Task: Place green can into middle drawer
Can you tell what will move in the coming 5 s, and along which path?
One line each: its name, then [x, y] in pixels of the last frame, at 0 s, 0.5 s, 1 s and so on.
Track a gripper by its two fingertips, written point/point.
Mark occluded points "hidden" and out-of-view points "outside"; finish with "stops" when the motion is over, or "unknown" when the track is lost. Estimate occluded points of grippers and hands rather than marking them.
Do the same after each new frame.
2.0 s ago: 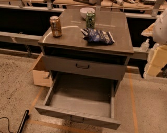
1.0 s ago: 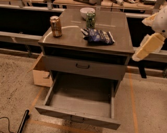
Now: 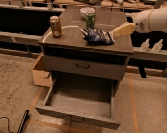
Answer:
robot gripper with yellow fingers: [110, 34]/[132, 15] [107, 29]/[126, 16] [104, 24]/[120, 17] [98, 25]/[110, 19] [93, 26]/[105, 20] [91, 25]/[102, 19] [88, 24]/[99, 18] [85, 23]/[96, 17] [82, 22]/[92, 17] [83, 21]/[90, 17] [84, 20]/[88, 17]

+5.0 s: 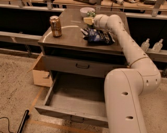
green soda can: [91, 19] [96, 17] [98, 17] [97, 17] [97, 16] [96, 16] [96, 17] [91, 25] [88, 32] [85, 43] [81, 54]
robot gripper with yellow fingers: [84, 20]/[88, 17] [89, 17]/[93, 15] [91, 17]/[95, 14] [90, 17]/[94, 14] [90, 17]/[93, 14] [89, 17]/[93, 13] [87, 17]/[91, 14] [83, 26]/[87, 21] [79, 33]/[83, 28] [76, 45]/[81, 38] [73, 57]/[77, 49]

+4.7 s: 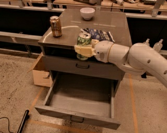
green soda can: [83, 46] [79, 58] [76, 65] [74, 71] [71, 76] [68, 80] [66, 85] [64, 88] [62, 90] [62, 91] [62, 92]
robot gripper with yellow fingers: [75, 48]/[80, 42] [72, 61]/[75, 53] [69, 69]/[73, 61] [67, 74]/[71, 66] [65, 79]/[69, 71] [62, 84]/[66, 75] [60, 89]/[63, 80] [58, 92]/[62, 83] [57, 94]/[60, 85] [57, 95]/[60, 86] [58, 96]/[60, 87]

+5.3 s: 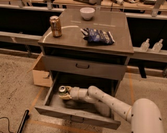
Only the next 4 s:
green soda can: [63, 92] [64, 93] [64, 94] [65, 96] [65, 97] stops
robot gripper with yellow fingers: [59, 97]/[61, 88] [59, 97]/[61, 88] [59, 99]/[63, 87] [59, 102]/[65, 85] [60, 105]/[68, 83] [64, 103]/[71, 83] [68, 101]/[75, 83] [76, 99]/[81, 84] [85, 96]/[87, 89]

